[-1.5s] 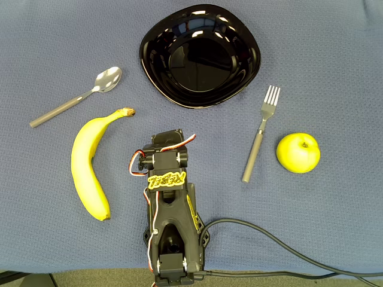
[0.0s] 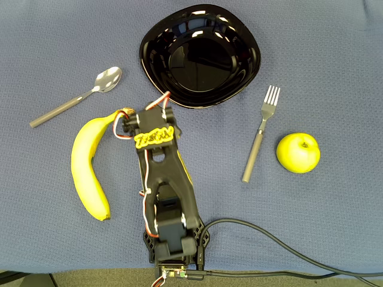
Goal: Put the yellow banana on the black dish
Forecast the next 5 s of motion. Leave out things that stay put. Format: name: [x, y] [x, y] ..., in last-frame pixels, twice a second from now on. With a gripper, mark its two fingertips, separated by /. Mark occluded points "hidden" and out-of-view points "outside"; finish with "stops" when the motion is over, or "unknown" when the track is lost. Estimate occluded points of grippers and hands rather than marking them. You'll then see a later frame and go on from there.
black robot gripper: [156, 131]/[158, 135] [129, 127]/[134, 132] [103, 123]/[109, 128] [80, 120]/[93, 126] [63, 137]/[87, 135] [59, 145]/[89, 141] [59, 151]/[93, 147] [61, 153]/[95, 151] [65, 154]/[98, 155] [71, 153]/[99, 156] [77, 153]/[99, 157]

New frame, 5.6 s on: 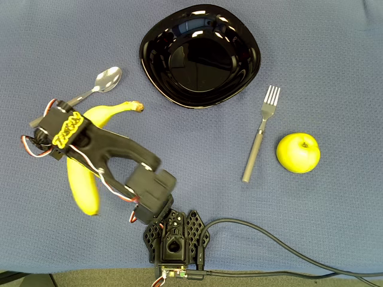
yellow banana: [86, 149] [117, 111] [166, 81] [191, 66] [197, 58] [203, 56] [207, 59] stops
black robot gripper: [71, 145]/[92, 150] [105, 104]/[121, 119] [157, 67]/[161, 90] [183, 49]/[182, 71] [190, 40]/[188, 62] [197, 39]/[194, 59] [201, 42]/[197, 64] [203, 40]/[198, 65] [204, 38]/[199, 67] [192, 55]/[190, 83] [180, 73]/[182, 100]

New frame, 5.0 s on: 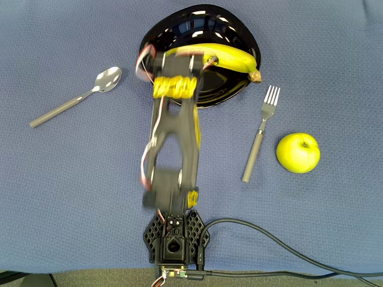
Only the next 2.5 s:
black robot gripper: [180, 73]/[182, 100] [163, 131]/[167, 142] [165, 143]/[167, 149] stops

